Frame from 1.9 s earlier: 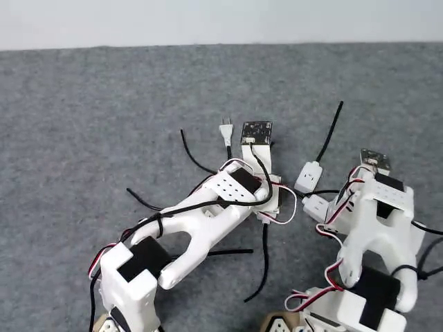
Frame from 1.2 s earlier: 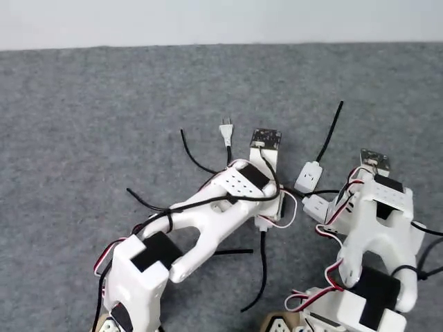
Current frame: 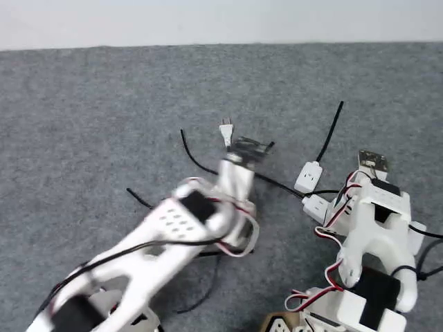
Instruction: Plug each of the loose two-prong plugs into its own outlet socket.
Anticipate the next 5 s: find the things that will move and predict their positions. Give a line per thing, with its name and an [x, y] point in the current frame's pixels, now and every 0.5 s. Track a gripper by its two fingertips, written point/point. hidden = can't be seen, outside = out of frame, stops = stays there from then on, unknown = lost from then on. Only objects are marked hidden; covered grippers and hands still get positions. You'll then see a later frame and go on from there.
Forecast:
white outlet socket with black cord: [225, 232] [195, 228] [164, 224] [145, 221] [144, 221] [142, 220] [147, 215] [155, 217] stops
white two-prong plug with curved black cord: [207, 193] [207, 193] [207, 193] [207, 193] [207, 193] [207, 193] [214, 192] [218, 189] [221, 189] [232, 187] [239, 182]
white outlet socket with black cord: [217, 214] [217, 214] [217, 214] [217, 215] [219, 216] [221, 217] [220, 217] [220, 217] [221, 217] [226, 217] [226, 216]
left gripper: [216, 225]/[237, 232] [185, 224]/[206, 228] [154, 222]/[174, 224] [134, 221]/[155, 221] [133, 221]/[154, 221] [132, 221]/[152, 221] [136, 218]/[157, 216] [138, 221]/[161, 217] [128, 221]/[152, 219] stops
right gripper: [345, 223]/[356, 225] [296, 211]/[309, 209] [248, 199]/[262, 192] [216, 193]/[229, 182] [210, 195]/[220, 181] [204, 198]/[210, 180] [204, 187]/[220, 180] [204, 179]/[219, 172] [207, 180]/[219, 172] [218, 181]/[227, 175] [223, 177]/[230, 171]

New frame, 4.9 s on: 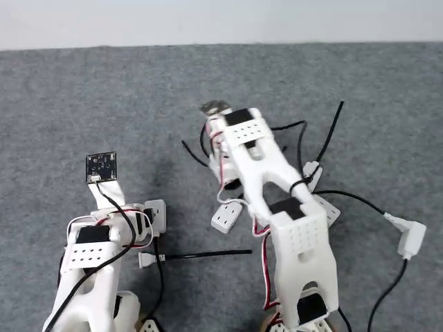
white two-prong plug with curved black cord: [238, 182] [240, 182] [238, 185] [234, 187] [232, 187] [229, 177] [210, 177] [181, 201] [187, 202] [196, 200] [233, 187]
left gripper: [128, 221]/[152, 219] [128, 221]/[152, 219] [128, 221]/[152, 219] [128, 221]/[152, 219] [128, 221]/[152, 219] [123, 222]/[143, 218] [114, 216]/[131, 215] [113, 219]/[130, 222] [114, 228]/[130, 233] [118, 234]/[134, 240] [128, 225]/[149, 229]
right gripper: [222, 178]/[229, 172] [226, 176]/[233, 170] [224, 178]/[230, 172] [220, 179]/[226, 173] [219, 179]/[226, 173] [218, 169]/[225, 164] [199, 167]/[207, 162] [170, 192]/[177, 186] [175, 192]/[182, 186] [186, 189]/[194, 184] [227, 174]/[235, 171]

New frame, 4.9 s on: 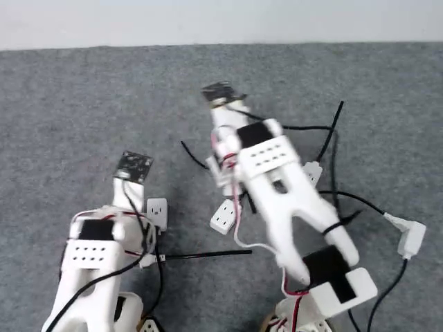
white outlet socket with black cord: [157, 216] [157, 216] [155, 216] [148, 218] [146, 220] [138, 225] [132, 226] [125, 227] [119, 229] [124, 226] [149, 209]
white two-prong plug with curved black cord: [231, 187] [238, 188] [243, 189] stops
left gripper: [125, 227]/[146, 231] [137, 218]/[161, 220] [145, 211]/[170, 211] [138, 211]/[161, 211] [136, 213]/[164, 212] [127, 219]/[154, 218] [115, 216]/[140, 211] [111, 218]/[135, 213] [109, 220]/[133, 219] [114, 218]/[140, 221] [138, 202]/[163, 203]
right gripper: [226, 174]/[234, 171] [233, 174]/[241, 171] [239, 174]/[247, 172] stops

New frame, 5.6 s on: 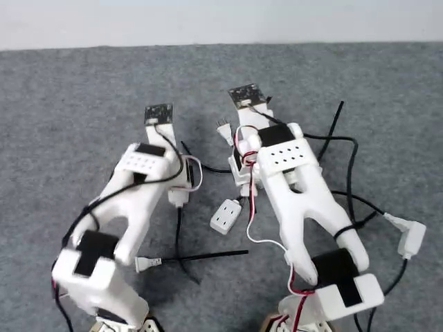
white two-prong plug with curved black cord: [248, 188] [237, 192] [227, 196] [216, 200] [200, 184] [196, 183] [189, 196] [185, 206] [182, 216] [181, 215] [197, 211]
left gripper: [167, 182]/[192, 182] [145, 187]/[168, 184] [123, 192]/[145, 187] [102, 196]/[121, 189] [100, 193]/[119, 185] [101, 192]/[120, 186] [107, 193]/[125, 193] [113, 208]/[130, 213] [120, 222]/[134, 232] [117, 225]/[130, 231] [115, 222]/[128, 228]
right gripper: [243, 174]/[251, 171] [230, 178]/[238, 175] [217, 182]/[225, 179] [204, 186]/[213, 183] [189, 172]/[197, 168] [185, 171]/[193, 166] [181, 182]/[189, 177] [179, 191]/[187, 186] [178, 201]/[185, 195] [179, 199]/[186, 194] [194, 193]/[202, 190]

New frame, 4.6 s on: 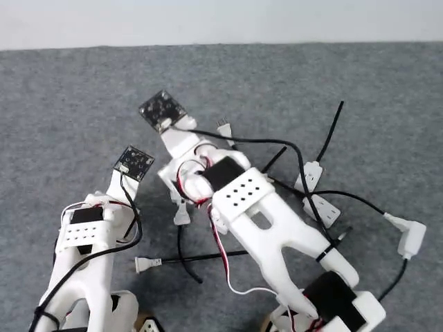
white two-prong plug with curved black cord: [181, 214] [201, 210] [201, 210] [202, 211] [204, 211] [204, 211] [200, 209] [192, 207] [188, 211] [189, 213] [189, 216]
left gripper: [116, 224]/[130, 230] [114, 222]/[128, 228] [114, 222]/[128, 228] [114, 222]/[128, 228] [114, 222]/[128, 228] [114, 222]/[128, 227] [116, 217]/[130, 223] [120, 209]/[131, 219] [120, 211]/[131, 221] [121, 215]/[132, 226] [122, 220]/[133, 231]
right gripper: [179, 198]/[186, 193] [197, 192]/[206, 190] [197, 194]/[206, 192] [195, 196]/[207, 192] [194, 197]/[208, 193] [192, 196]/[207, 192] [192, 192]/[200, 189] [185, 192]/[193, 188] [181, 196]/[189, 192] [183, 199]/[191, 194] [184, 201]/[192, 197]

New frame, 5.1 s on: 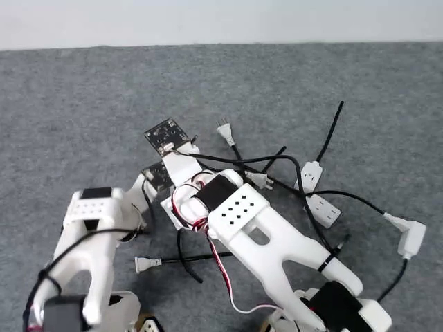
white two-prong plug with curved black cord: [189, 216] [191, 211] [195, 196] [195, 190] [199, 182] [197, 182] [193, 183] [193, 183] [193, 184] [190, 188] [187, 192]
left gripper: [122, 221]/[133, 232] [119, 221]/[131, 232] [117, 218]/[129, 228] [117, 218]/[129, 228] [117, 218]/[129, 228] [117, 218]/[129, 228] [117, 218]/[129, 228] [117, 218]/[129, 228] [116, 218]/[128, 227] [112, 218]/[125, 226] [108, 218]/[122, 225]
right gripper: [185, 202]/[192, 197] [186, 196]/[193, 191] [188, 182]/[196, 177] [189, 176]/[196, 172] [191, 169]/[199, 165] [189, 169]/[198, 165] [186, 170]/[194, 165] [186, 170]/[194, 166] [186, 171]/[194, 167] [184, 176]/[192, 172] [182, 181]/[190, 177]

